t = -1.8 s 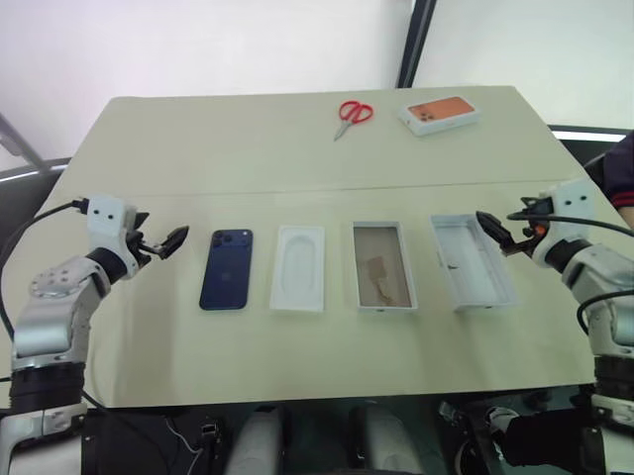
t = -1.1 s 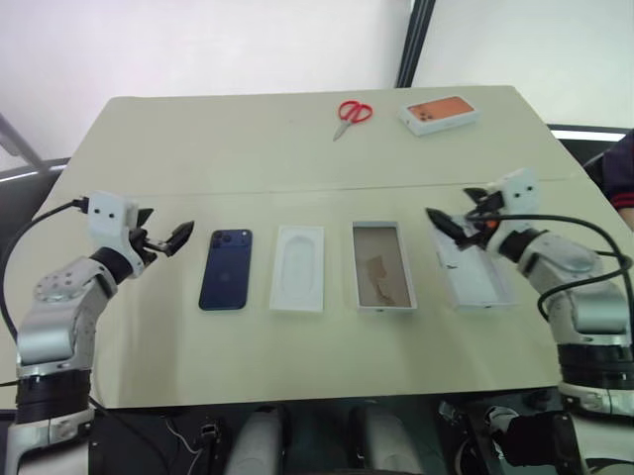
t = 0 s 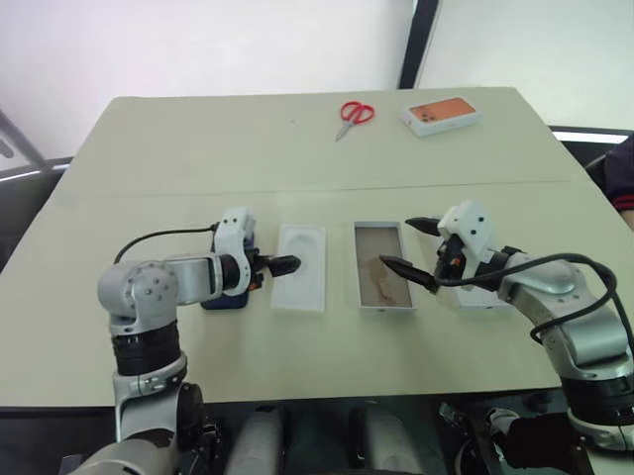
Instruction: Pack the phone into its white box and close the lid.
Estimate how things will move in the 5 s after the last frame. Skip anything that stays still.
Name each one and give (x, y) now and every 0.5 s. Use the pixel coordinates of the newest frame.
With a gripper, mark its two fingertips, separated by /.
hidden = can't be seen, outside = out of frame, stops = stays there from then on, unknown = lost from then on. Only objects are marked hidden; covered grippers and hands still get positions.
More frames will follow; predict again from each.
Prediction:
white insert tray: (299, 268) (299, 258) (299, 247) (339, 245) (370, 256) (377, 262) (380, 265) stops
left gripper: (301, 261)/(296, 266) (292, 252)/(288, 256) (282, 242)/(280, 246) (322, 239)/(320, 242) (354, 247)/(352, 251) (337, 242)/(334, 248) (303, 247)/(286, 237) (291, 288)/(268, 255) (294, 309)/(275, 271) (297, 313)/(278, 274) (299, 318)/(281, 278)
right gripper: (378, 256)/(404, 221) (378, 258)/(403, 222) (377, 259)/(402, 224) (394, 265)/(419, 227) (407, 261)/(433, 225) (405, 257)/(426, 226) (396, 251)/(405, 237) (383, 246)/(386, 242) (378, 245)/(381, 241) (380, 252)/(383, 248) (383, 263)/(385, 259)

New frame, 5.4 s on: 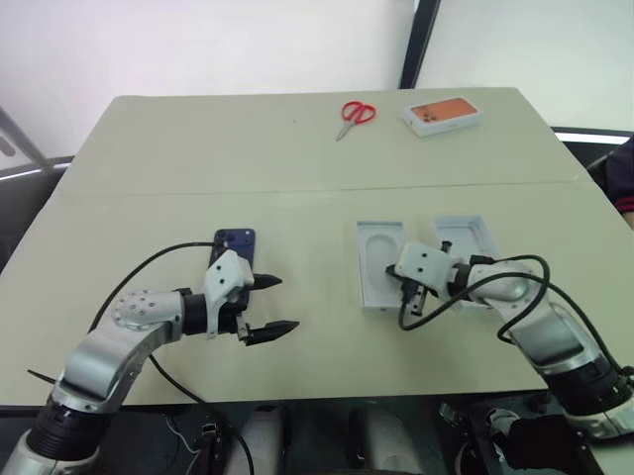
white insert tray: (385, 264) (385, 262) (385, 259) (385, 258) (385, 258) (370, 271) (362, 278) stops
white box base: (385, 266) (385, 264) (385, 261) (385, 260) (385, 260) (370, 273) (362, 280) stops
left gripper: (300, 323)/(283, 281) (302, 321)/(285, 280) (304, 321)/(286, 281) (297, 315)/(279, 276) (293, 312)/(274, 274) (283, 308)/(263, 272) (256, 282)/(230, 257) (216, 239)/(185, 236) (220, 254)/(209, 263) (240, 262)/(220, 271) (243, 263)/(226, 272)
right gripper: (385, 271)/(387, 267) (383, 258)/(386, 255) (383, 248)/(386, 244) (381, 273)/(385, 261) (375, 303)/(377, 296) (364, 322)/(364, 308) (338, 310)/(338, 293) (293, 263)/(295, 253) (257, 269)/(257, 263) stops

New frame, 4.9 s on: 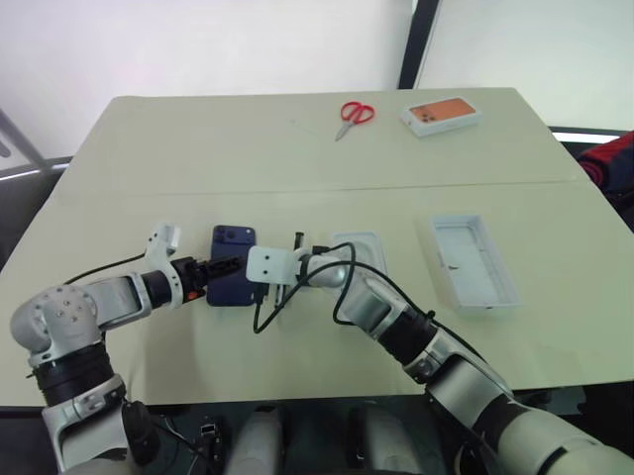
dark blue phone: (232, 265) (237, 263) (256, 253) (294, 260) (327, 267) (352, 273) (362, 276) (369, 279) (371, 279) (380, 277) (397, 275)
white box base: (364, 280) (364, 280) (364, 280) (366, 280) (368, 281) (369, 281) (369, 281) (369, 281) (372, 281) (381, 279) (397, 277)
left gripper: (244, 261)/(224, 271) (239, 268)/(234, 273) (251, 261)/(248, 265) (295, 266)/(290, 270) (325, 272)/(321, 276) (356, 274)/(347, 282) (363, 269)/(348, 282) (325, 277)/(318, 278) (319, 289)/(315, 282) (355, 298)/(352, 290) (373, 294)/(369, 287)
right gripper: (252, 269)/(252, 263) (261, 264)/(261, 258) (337, 255)/(339, 251) (367, 257)/(369, 253) (395, 250)/(398, 246) (413, 246)/(416, 242) (413, 245)/(416, 241) (412, 252)/(414, 248) (406, 267)/(409, 263) (405, 277)/(408, 273) (419, 285)/(421, 280)

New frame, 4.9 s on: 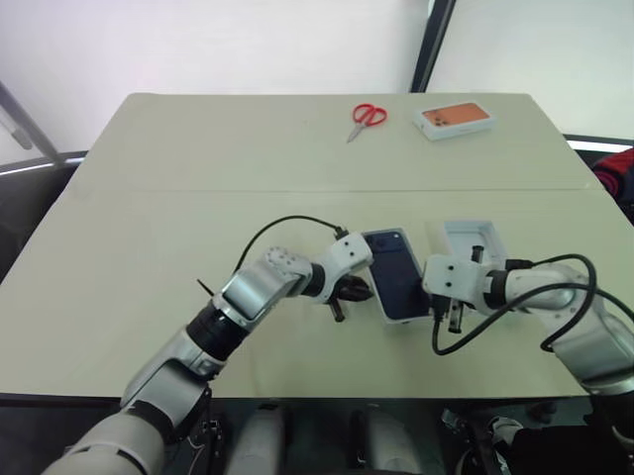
white box lid with blue phone picture: (481, 265) (481, 265) (481, 265) (481, 265) (481, 265) (481, 265) (481, 265) (481, 265) (471, 243) (445, 189) (362, 217)
left gripper: (373, 295)/(369, 288) (370, 291)/(366, 285) (367, 287)/(363, 281) (367, 285)/(362, 279) (368, 287)/(363, 280) (370, 289)/(366, 282) (363, 291)/(360, 284) (340, 292)/(338, 283) (330, 289)/(328, 279) (323, 278)/(320, 269) (304, 252)/(301, 245)
right gripper: (419, 284)/(421, 279) (421, 287)/(423, 282) (424, 290)/(425, 285) (425, 291)/(427, 286) (428, 285)/(430, 281) (431, 281)/(433, 277) (435, 277)/(440, 265) (442, 271)/(455, 240) (439, 252)/(452, 221) (428, 202)/(435, 198) (351, 225)/(358, 228)

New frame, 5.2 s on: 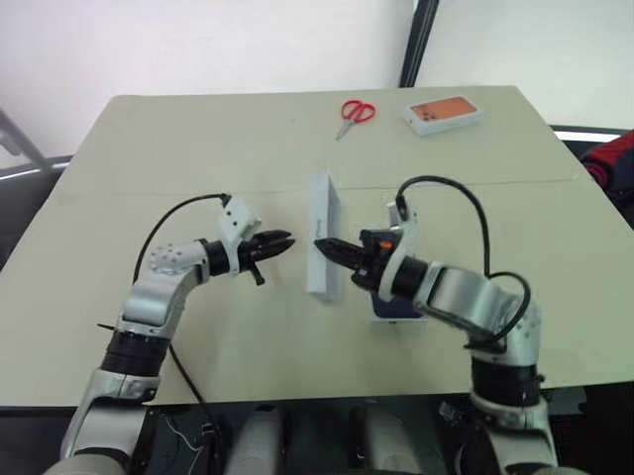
white box lid with blue phone picture: (323, 237) (349, 248) (366, 254) (374, 263) (376, 263) (385, 265) (397, 268) (401, 272) (403, 277) (405, 280) (406, 283)
left gripper: (295, 240)/(292, 234) (330, 249)/(325, 242) (358, 254)/(353, 246) (350, 255)/(345, 248) (332, 260)/(329, 253) (354, 269)/(350, 262) (364, 274)/(360, 267) (369, 279)/(364, 273) (371, 280)/(367, 274) (372, 262)/(367, 256) (377, 243)/(372, 237)
right gripper: (314, 241)/(321, 244) (354, 244)/(356, 247) (392, 236)/(405, 231) (414, 237)/(435, 225) (416, 251)/(420, 247) (416, 257)/(419, 253) (425, 260)/(428, 256) (429, 264)/(432, 260) (432, 268)/(435, 264) (435, 273)/(439, 269) (421, 295)/(425, 291)

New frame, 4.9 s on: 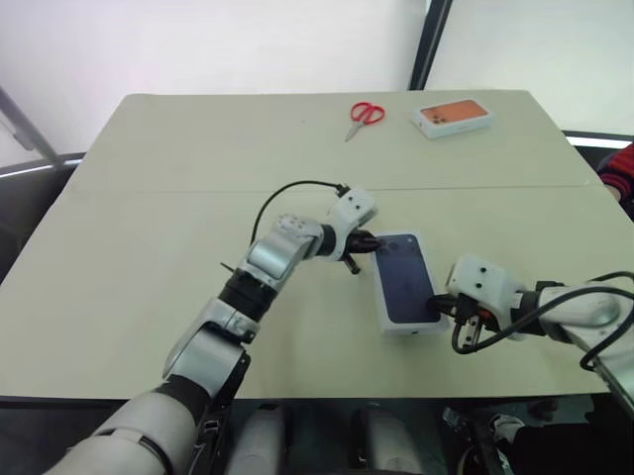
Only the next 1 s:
left gripper: (383, 245)/(378, 239) (353, 233)/(349, 227) (216, 230)/(209, 226)
right gripper: (426, 304)/(430, 299) (403, 261)/(407, 257) (389, 208)/(394, 204)

